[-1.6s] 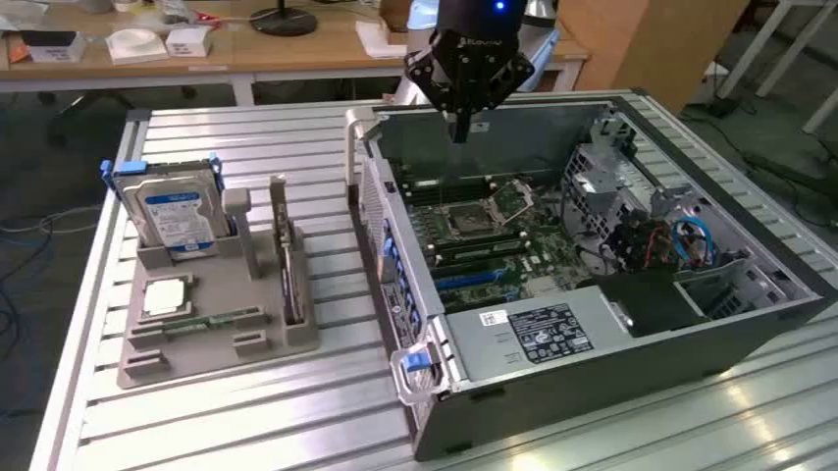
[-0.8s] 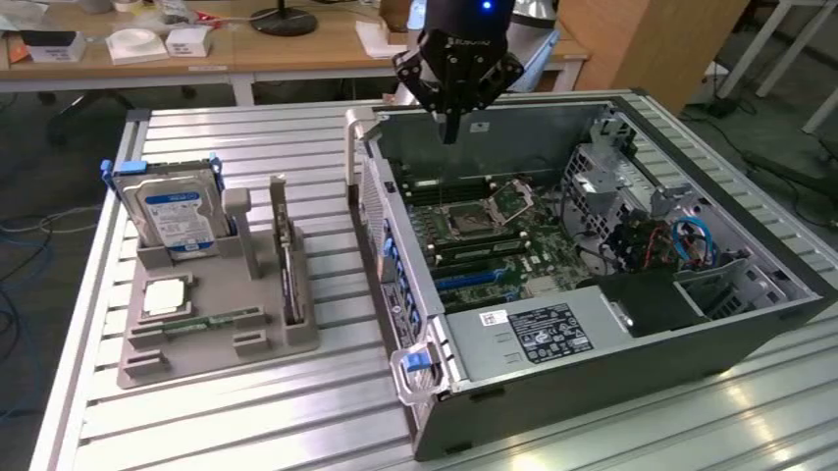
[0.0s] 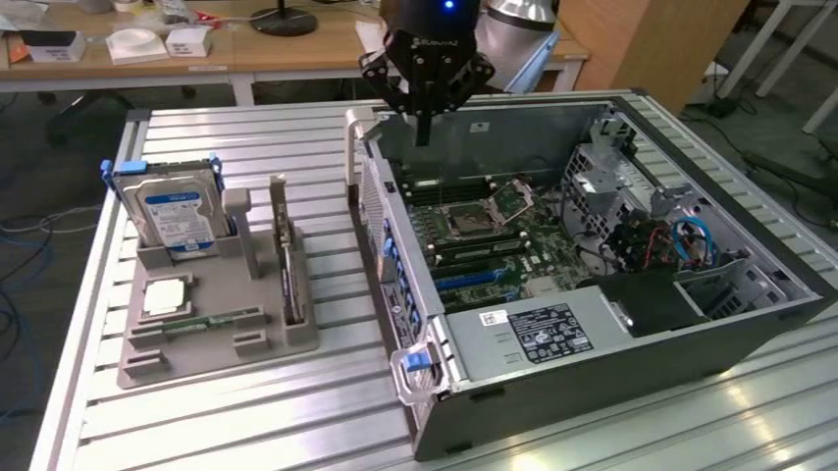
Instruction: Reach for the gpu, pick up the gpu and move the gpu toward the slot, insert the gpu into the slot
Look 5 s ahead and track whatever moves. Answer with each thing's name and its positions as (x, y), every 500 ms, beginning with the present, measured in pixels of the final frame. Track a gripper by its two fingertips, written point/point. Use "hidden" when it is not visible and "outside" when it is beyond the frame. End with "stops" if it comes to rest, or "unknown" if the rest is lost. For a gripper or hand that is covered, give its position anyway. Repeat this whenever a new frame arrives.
gripper: (417, 145)/(417, 145) (400, 146)/(400, 146) (383, 148)/(383, 148) (368, 150)/(367, 150) (350, 152)/(349, 152) (332, 154)/(331, 154) (315, 156)/(315, 156) (299, 158)/(299, 158) (283, 160)/(283, 160) (267, 162)/(266, 162) (251, 164)/(251, 164)

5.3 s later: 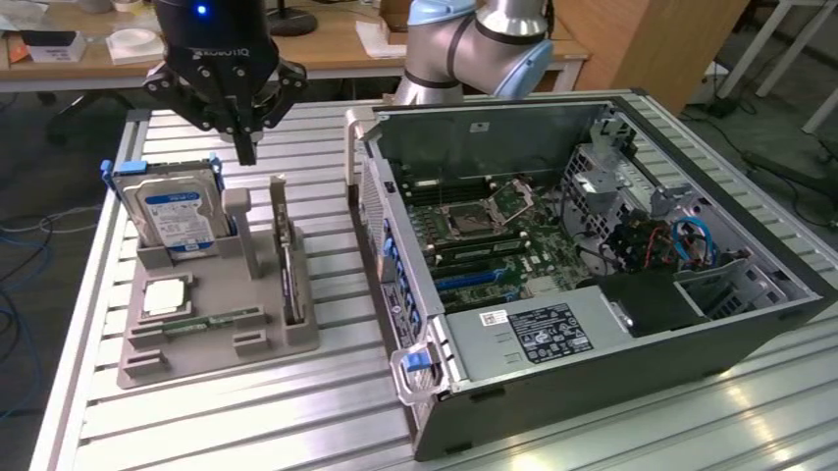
gripper: (250, 164)/(249, 164) (250, 164)/(249, 164) (250, 164)/(249, 164) (256, 164)/(243, 165) (267, 163)/(231, 165) (275, 165)/(223, 169) (276, 171)/(225, 177) (278, 181)/(226, 187) (280, 196)/(229, 203) (285, 209)/(234, 216) (296, 216)/(246, 223)

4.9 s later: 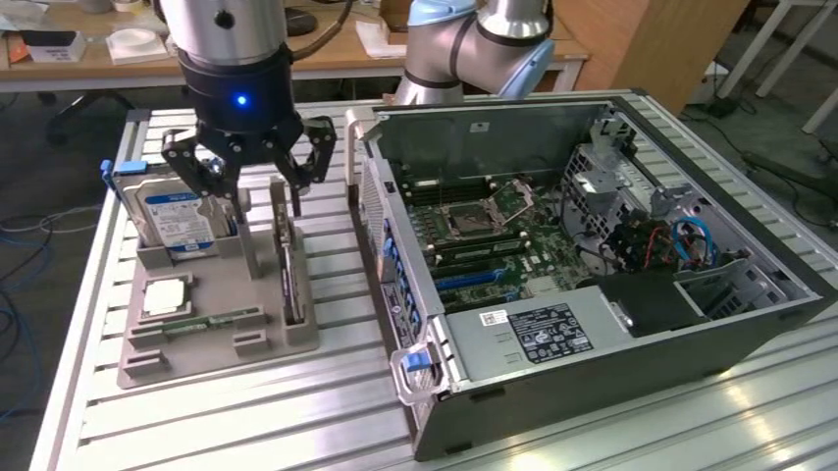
gripper: (294, 214)/(244, 221) (300, 223)/(251, 231) (304, 236)/(254, 244) (312, 242)/(264, 249) (313, 247)/(266, 255) (313, 251)/(267, 259) (313, 252)/(268, 260) (312, 249)/(268, 256) (311, 246)/(268, 253) (307, 250)/(264, 257) (306, 254)/(264, 262)

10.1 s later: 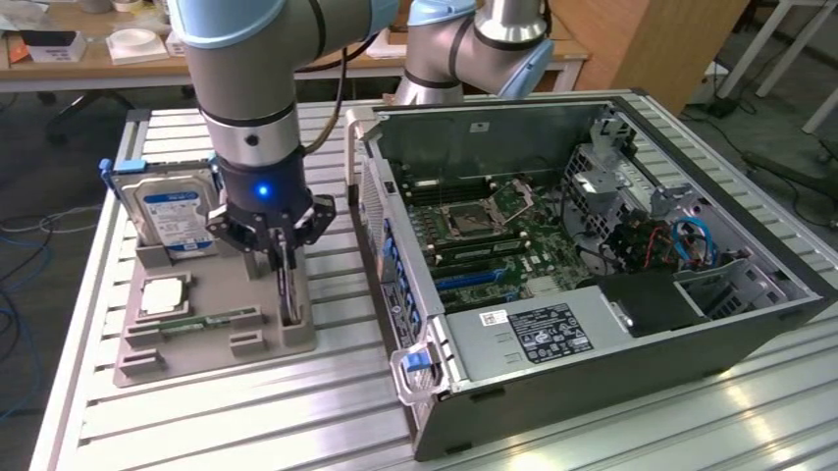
graphics card: (284, 258) (281, 250) (279, 242) (278, 234) (275, 222) (273, 209) (270, 193) (268, 178) (264, 162) (266, 149) (284, 146)
gripper: (292, 266)/(278, 268) (290, 258)/(276, 260) (289, 251)/(274, 253) (287, 241)/(272, 243) (285, 228)/(270, 230) (283, 214)/(266, 215) (280, 198)/(263, 200) (277, 181)/(260, 183) (274, 163)/(256, 165) (275, 149)/(256, 150) (292, 147)/(273, 148)

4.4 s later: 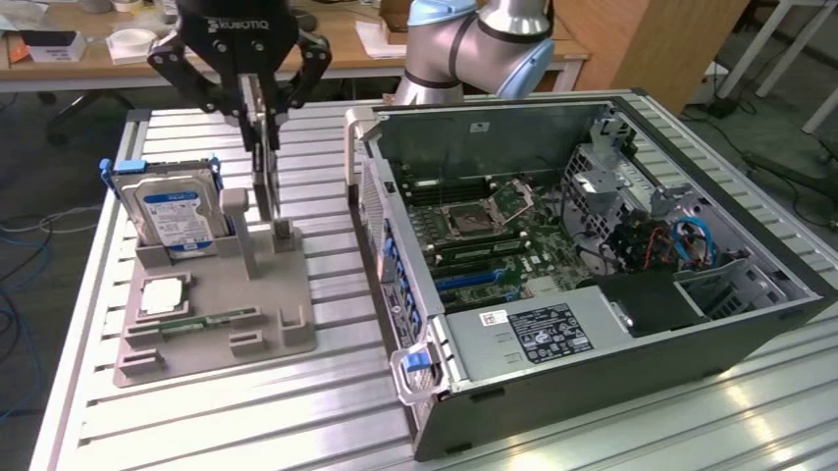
graphics card: (262, 149) (281, 147) (299, 144) (318, 141) (337, 139) (355, 137) (374, 136) (392, 135) (410, 135) (428, 135) (446, 135)
gripper: (273, 150)/(254, 151) (288, 147)/(270, 148) (307, 145)/(289, 146) (325, 143)/(307, 144) (341, 141)/(324, 142) (358, 139)/(341, 140) (376, 136)/(359, 137) (394, 134)/(377, 135) (411, 132)/(395, 133) (429, 130)/(413, 131) (445, 128)/(430, 129)

